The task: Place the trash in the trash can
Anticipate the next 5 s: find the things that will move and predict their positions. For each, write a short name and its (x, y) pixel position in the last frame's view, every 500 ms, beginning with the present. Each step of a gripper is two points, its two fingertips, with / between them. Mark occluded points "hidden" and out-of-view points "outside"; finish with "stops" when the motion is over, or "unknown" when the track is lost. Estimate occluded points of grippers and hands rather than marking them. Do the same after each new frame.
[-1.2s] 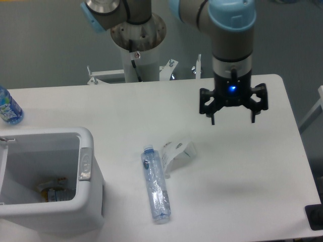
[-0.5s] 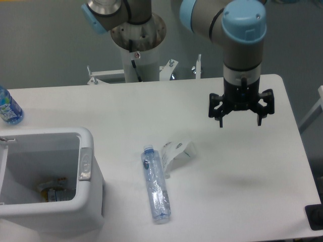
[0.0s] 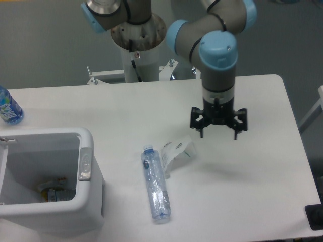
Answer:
white plastic wrapper: (178, 156) (178, 156) (176, 156) (182, 159) (196, 162) (211, 164) (167, 169) (93, 175) (74, 180) (64, 184) (64, 184)
gripper: (235, 136)/(204, 135) (202, 149)/(176, 140) (185, 152)/(171, 146) (180, 149)/(180, 149) (212, 152)/(212, 152) (237, 153)/(237, 153) (169, 145)/(169, 145) (56, 145)/(54, 144) (58, 143)/(12, 132) (156, 160)/(115, 161) (203, 186)/(168, 187)

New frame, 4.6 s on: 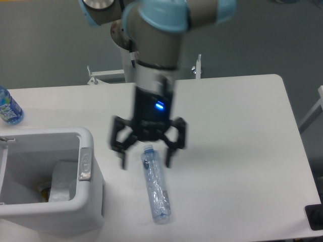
clear plastic bottle: (156, 185) (156, 185) (156, 185) (156, 185) (156, 184) (157, 184) (157, 184) (166, 187) (181, 200) (109, 189) (53, 178)
gripper: (164, 163)/(124, 165) (205, 189)/(170, 190) (200, 208)/(170, 209) (182, 210)/(153, 210) (174, 208)/(146, 207) (170, 207)/(146, 207) (168, 205)/(151, 205) (174, 209)/(157, 209) (207, 227)/(182, 232) (147, 204)/(114, 205) (45, 206)/(11, 200)

